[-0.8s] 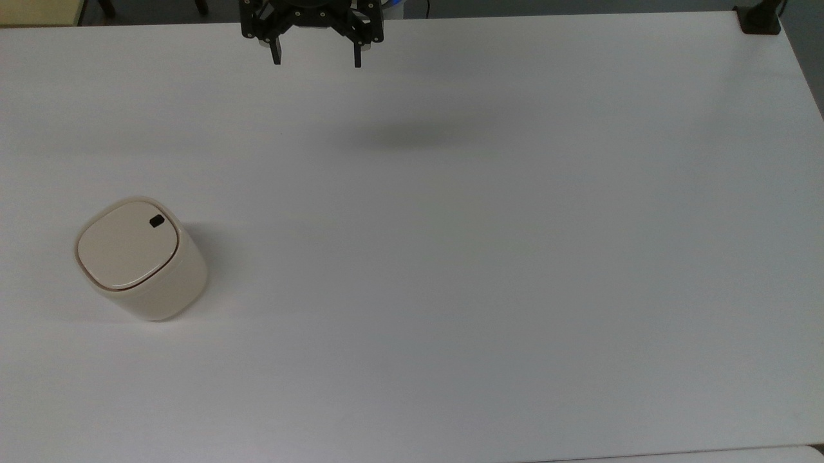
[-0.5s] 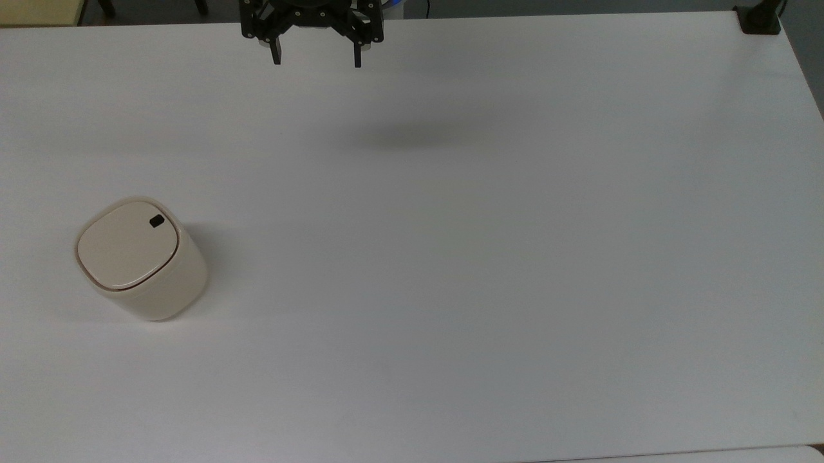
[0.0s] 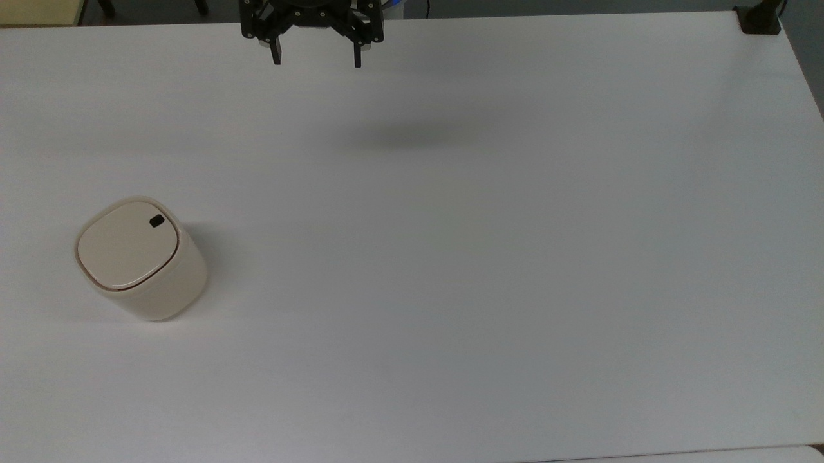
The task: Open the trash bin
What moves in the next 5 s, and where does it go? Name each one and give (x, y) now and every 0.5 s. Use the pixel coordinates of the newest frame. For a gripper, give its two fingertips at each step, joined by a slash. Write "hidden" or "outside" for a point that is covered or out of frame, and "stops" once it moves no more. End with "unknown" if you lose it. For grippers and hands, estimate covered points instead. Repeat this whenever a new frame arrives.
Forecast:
gripper: (281, 61)/(354, 63) (303, 68)/(335, 69) (304, 74)/(304, 74) (201, 136)/(201, 137) (144, 195)/(145, 196) (139, 216)/(140, 216) (144, 221)/(144, 221) (175, 189)/(175, 189) (295, 112)/(296, 112) (314, 69)/(327, 70) (283, 62)/(349, 67)

